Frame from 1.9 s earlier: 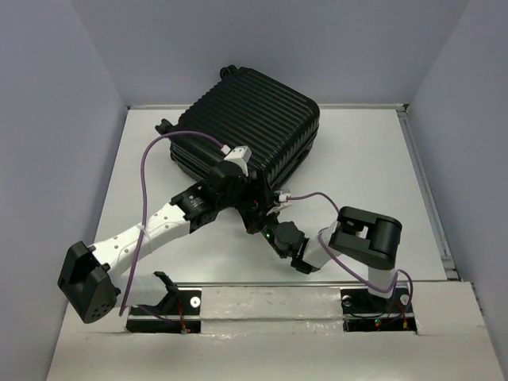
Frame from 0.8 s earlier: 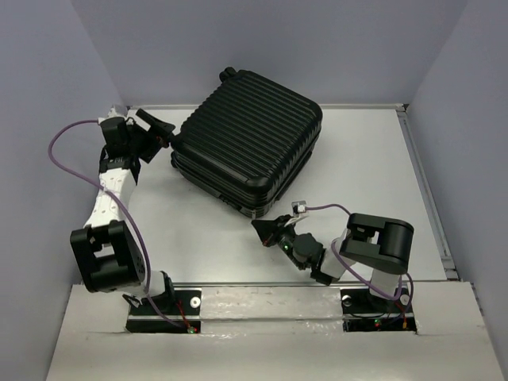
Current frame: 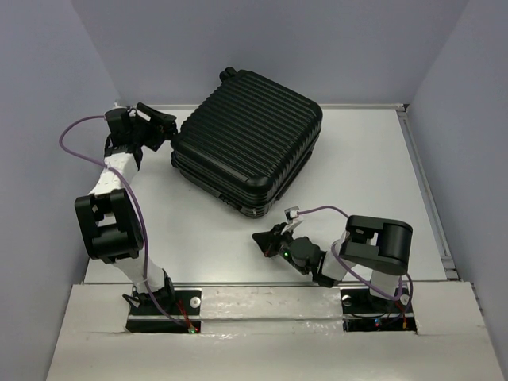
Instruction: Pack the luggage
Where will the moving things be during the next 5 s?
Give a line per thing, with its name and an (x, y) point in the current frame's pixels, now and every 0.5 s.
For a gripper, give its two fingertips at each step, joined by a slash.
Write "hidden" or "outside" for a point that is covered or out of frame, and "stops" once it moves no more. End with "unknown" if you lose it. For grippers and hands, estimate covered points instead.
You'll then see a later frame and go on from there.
robot's left gripper: (168, 133)/(175, 117) (169, 132)/(174, 118) (174, 132)/(179, 117) (169, 140)/(172, 123) (164, 148)/(169, 129) (157, 151)/(164, 132) (163, 153)/(170, 133) (158, 143)/(168, 124) (166, 141)/(175, 122) (168, 138)/(175, 121) (170, 133)/(174, 122)
robot's right gripper: (253, 232)/(253, 232) (255, 233)/(255, 233) (252, 232)/(253, 231) (247, 232)/(247, 231) (243, 232)/(243, 231) (242, 233)/(242, 233) stops

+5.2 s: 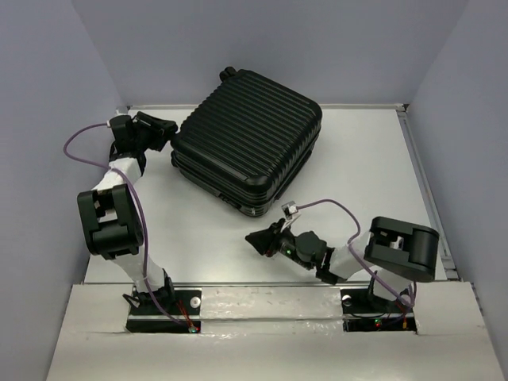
black ribbed hard-shell suitcase: (247, 141) (239, 144) (233, 147) (234, 147) (235, 147) (236, 147) (228, 147) (215, 148) (223, 151) stops
robot's left gripper: (171, 133)/(175, 122) (166, 157)/(168, 146) (173, 182)/(176, 173) (175, 184)/(180, 175) (179, 185)/(184, 176) (181, 185)/(186, 176) (164, 181)/(170, 171) (202, 184)/(202, 184) (179, 168)/(199, 160) (147, 181)/(168, 167) (148, 187)/(165, 170)
robot's right gripper: (246, 233)/(250, 231) (267, 206)/(276, 203) (287, 199)/(293, 197) (295, 199)/(304, 195) (296, 187)/(304, 184) (297, 185)/(297, 185) (267, 196)/(267, 196) (255, 207)/(255, 207) (282, 205)/(282, 205) stops

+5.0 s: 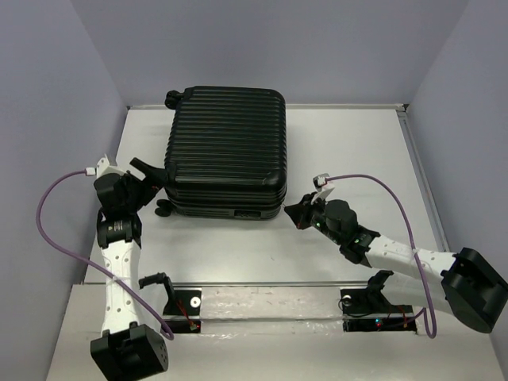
black ribbed hard-shell suitcase: (226, 152) (226, 152) (226, 153) (225, 153) (226, 153) (229, 151) (235, 149) (260, 152) (258, 155) (258, 151) (251, 147)
robot's left gripper: (148, 187)/(165, 170) (154, 178)/(164, 162) (152, 179)/(161, 161) (150, 178)/(155, 165) (150, 174)/(155, 162) (159, 175)/(162, 168) (178, 182)/(182, 175) (214, 201)/(214, 201) (238, 209)/(239, 209) (286, 197)/(298, 200) (294, 179)/(307, 180)
robot's right gripper: (284, 208)/(284, 208) (284, 209)/(284, 209) (283, 209)/(283, 209) (281, 211)/(281, 211) (278, 212)/(278, 212) (260, 226)/(260, 226) (271, 215)/(271, 215) (295, 213)/(295, 213) (291, 222)/(291, 222) (291, 222)/(291, 222) (278, 214)/(278, 214)

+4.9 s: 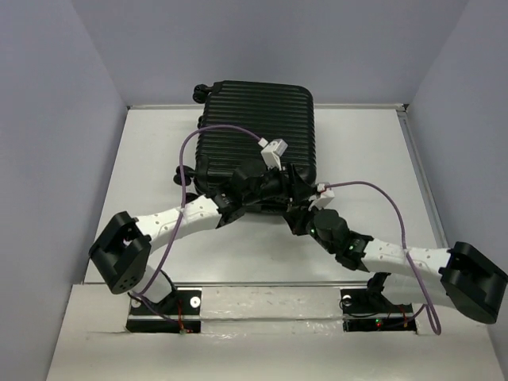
black ribbed hard-shell suitcase: (253, 147) (243, 146) (240, 146) (240, 146) (240, 146) (250, 147) (260, 152) (264, 154) (264, 154) (261, 153) (249, 147)
robot's left gripper: (303, 187)/(315, 189) (198, 163)/(219, 156) (158, 191)/(174, 174) (168, 179)/(178, 162) (170, 168)/(175, 155) (173, 168)/(176, 158) (202, 189)/(205, 182) (202, 195)/(207, 188) (204, 195)/(209, 190) (206, 196)/(211, 191) (202, 193)/(208, 186)
robot's right gripper: (282, 214)/(282, 214) (281, 210)/(281, 210) (277, 212)/(277, 212) (275, 216)/(275, 216) (274, 216)/(274, 216) (260, 217)/(260, 217) (222, 211)/(222, 211) (278, 223)/(286, 221) (292, 209)/(302, 208) (296, 203)/(296, 203) (243, 209)/(243, 209)

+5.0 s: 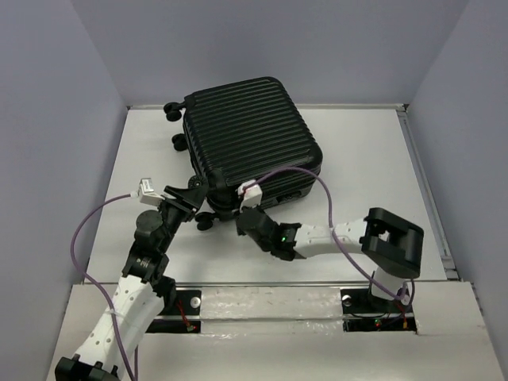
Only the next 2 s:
black ribbed hard-shell suitcase: (248, 147) (259, 147) (264, 145) (260, 150) (260, 152)
robot's left gripper: (203, 193)/(209, 187) (234, 203)/(240, 199) (260, 203)/(268, 198) (243, 207)/(252, 203) (178, 175)/(196, 171)
robot's right gripper: (234, 214)/(234, 214) (259, 215)/(259, 215) (249, 212)/(249, 212) (219, 228)/(237, 221) (244, 229)/(265, 217)

